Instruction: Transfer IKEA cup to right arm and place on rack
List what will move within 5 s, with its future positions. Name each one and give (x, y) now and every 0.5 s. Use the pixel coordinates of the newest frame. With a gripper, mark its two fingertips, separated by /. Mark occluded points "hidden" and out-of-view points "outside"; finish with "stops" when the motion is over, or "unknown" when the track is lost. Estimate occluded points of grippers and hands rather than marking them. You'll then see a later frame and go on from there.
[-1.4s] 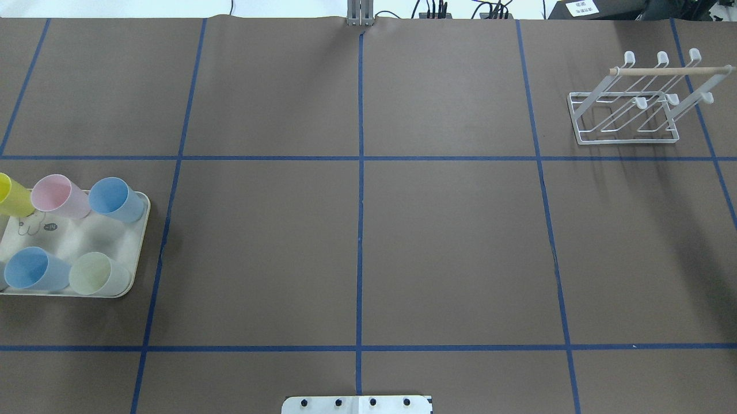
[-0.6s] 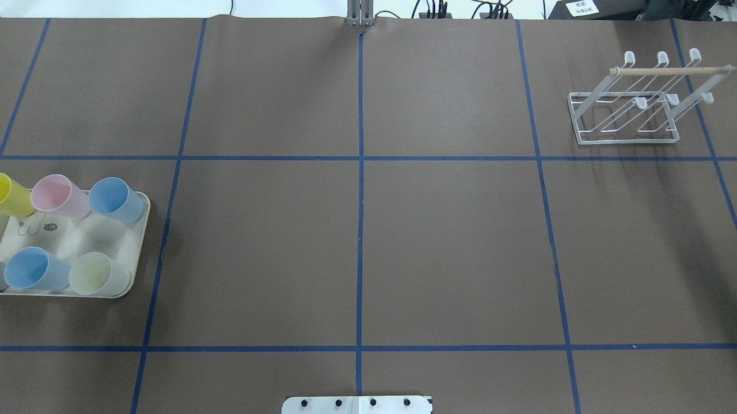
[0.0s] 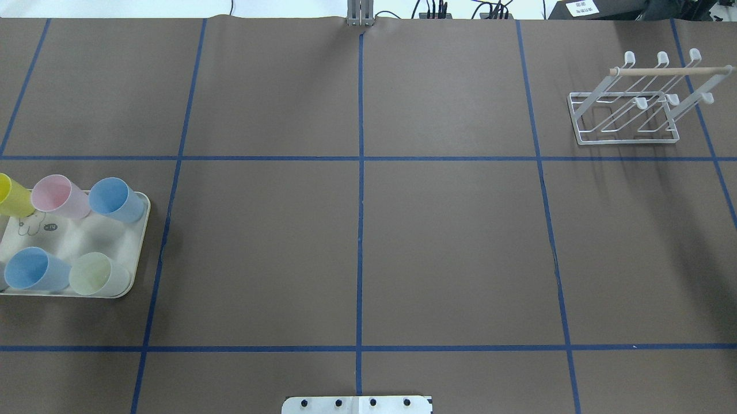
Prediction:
yellow cup: (10, 195) (10, 195) (10, 195) (10, 195) (11, 195) (11, 193) (1, 163) (9, 150) (85, 119) (171, 111) (242, 101)
robot's left gripper: outside outside outside outside outside outside outside outside (64, 119)/(65, 118) (159, 119)/(161, 118) (223, 116)/(224, 115)
robot's right gripper: outside outside outside (731, 147)/outside (729, 149)/outside (722, 147)/outside (678, 144)/(717, 143) (611, 124)/(651, 128) (495, 127)/(534, 137) (396, 127)/(432, 148) (345, 111)/(365, 149)

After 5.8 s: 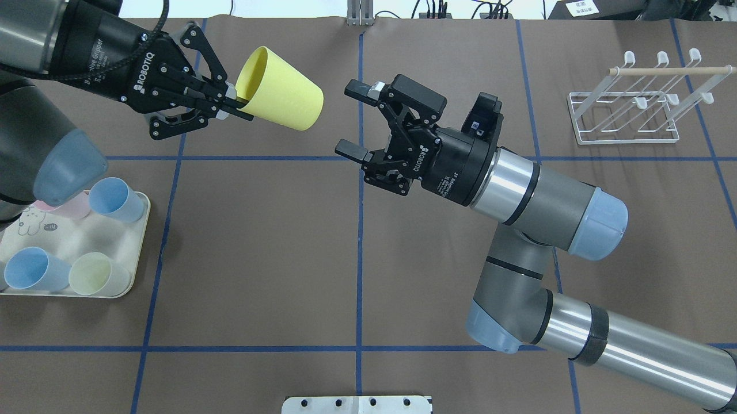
yellow cup: (280, 89) (284, 75) (296, 77) (309, 82) (315, 86) (328, 87) (376, 84) (424, 80) (513, 51) (610, 17) (626, 22)
robot's left gripper: (253, 111)/(254, 110) (275, 107)/(275, 104) (286, 114)/(287, 112) (290, 117)/(291, 114) (291, 119)/(291, 116) (280, 135)/(286, 93) (221, 112)/(226, 30) (203, 99)/(209, 31) (191, 98)/(203, 46) (160, 99)/(182, 61) (148, 99)/(173, 66)
robot's right gripper: (346, 86)/(336, 140) (338, 73)/(323, 132) (336, 63)/(316, 125) (339, 60)/(318, 121) (339, 58)/(320, 115) (333, 64)/(318, 109) (355, 63)/(345, 102) (411, 66)/(428, 84) (508, 33)/(539, 36) outside outside

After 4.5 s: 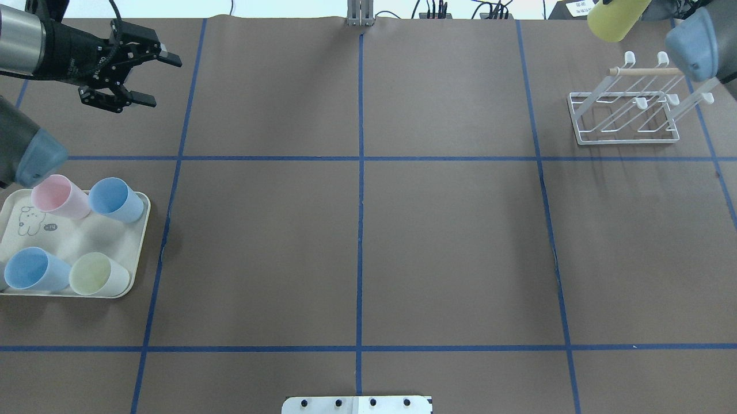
yellow cup: (618, 14) (626, 23) (634, 31) (639, 41) (631, 51) (624, 62) (618, 70) stops
pink cup: (60, 197) (60, 197) (60, 197) (60, 197) (60, 197) (60, 197) (60, 197) (60, 197) (62, 197) (61, 191) (36, 158)
robot's left gripper: (158, 99)/(180, 62) (147, 99)/(172, 66) (147, 98)/(172, 65) (147, 99)/(172, 65) (129, 103)/(155, 72) (49, 127)/(78, 108) (5, 167)/(39, 156) (1, 195)/(40, 186) (17, 205)/(48, 199) (46, 199)/(47, 199) (13, 166)/(14, 166)
robot's right gripper: outside outside (626, 11)/(657, 7) (624, 28)/(655, 24) (617, 30)/(659, 24) (611, 24)/(654, 22) (603, 24)/(646, 27) (584, 33)/(627, 36) (578, 40)/(620, 43) (567, 49)/(609, 52) (540, 53)/(582, 58)

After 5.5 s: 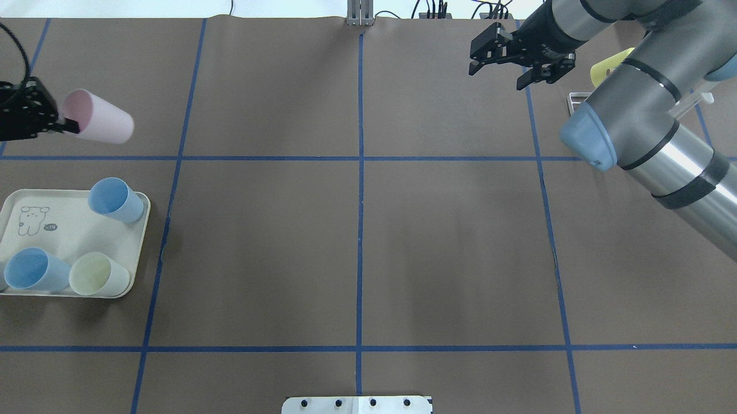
pink cup: (98, 116) (180, 96) (262, 76) (301, 56) (311, 48) (332, 58) (344, 69) (343, 70) (406, 55) (482, 36) (600, 10)
robot's left gripper: (82, 130)/(83, 129) (241, 133)/(242, 132) (280, 108)/(280, 107) (282, 82)/(282, 80) (293, 81)/(293, 78) (314, 96)/(314, 93) (322, 105)/(322, 102) (313, 117)/(313, 71) (221, 130)/(222, 58) (159, 113)/(179, 65) (121, 98)/(150, 61)
robot's right gripper: (469, 69)/(513, 83) (392, 65)/(428, 102) (372, 36)/(393, 91) (358, 42)/(363, 102) (362, 41)/(354, 105) (362, 35)/(351, 101) (357, 38)/(347, 99) (352, 42)/(344, 91) (394, 7)/(390, 49) (475, 17)/(488, 39) outside

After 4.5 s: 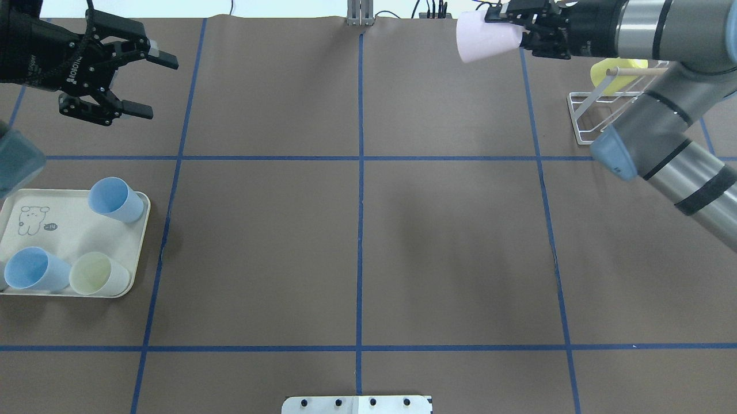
pink cup: (488, 34) (611, 7) (651, 18) (683, 32) (687, 39) (682, 42) (680, 48) (671, 58) (654, 71) stops
robot's left gripper: (154, 111)/(176, 65) (118, 96)/(148, 61) (89, 94)/(123, 66) (85, 94)/(120, 69) (84, 97)/(119, 71) (83, 97)/(118, 72) (80, 100)/(115, 75) (60, 131)/(97, 109) (53, 170)/(93, 154) (63, 196)/(106, 184) (75, 209)/(110, 199)
robot's right gripper: (485, 14)/(499, 35) outside (676, 4)/outside (681, 26)/(713, 20) (673, 23)/(704, 18) (667, 31)/(698, 26) (664, 38)/(695, 33) (654, 46)/(685, 41) (646, 40)/(687, 33) (641, 30)/(682, 23) (635, 26)/(675, 20)

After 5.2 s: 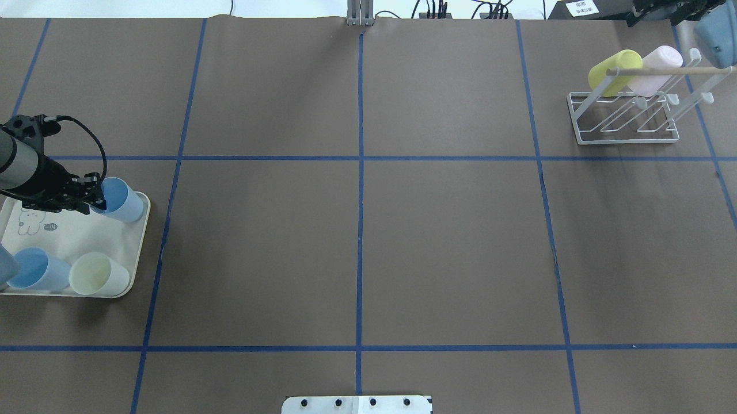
light blue cup: (116, 200) (127, 190) (167, 138) (217, 120) (266, 103) (313, 87) (314, 93) (319, 107) (324, 119) stops
robot's left gripper: (88, 209)/(109, 203) (105, 194)/(106, 194) (149, 148)/(150, 148) (242, 140)/(243, 139) (290, 120)/(291, 118) (296, 118)/(296, 116) (296, 128)/(296, 125) (305, 148)/(305, 146) (309, 161)/(309, 159) (308, 164)/(308, 160) (276, 174)/(275, 107)
robot's right gripper: (628, 20)/(669, 18) (602, 18)/(644, 24) (535, 69)/(579, 77) (455, 99)/(497, 123) (402, 90)/(430, 133) (392, 102)/(396, 146) (364, 113)/(358, 161) (355, 104)/(348, 154) (346, 99)/(340, 148) (337, 105)/(334, 143) (347, 90)/(343, 128)

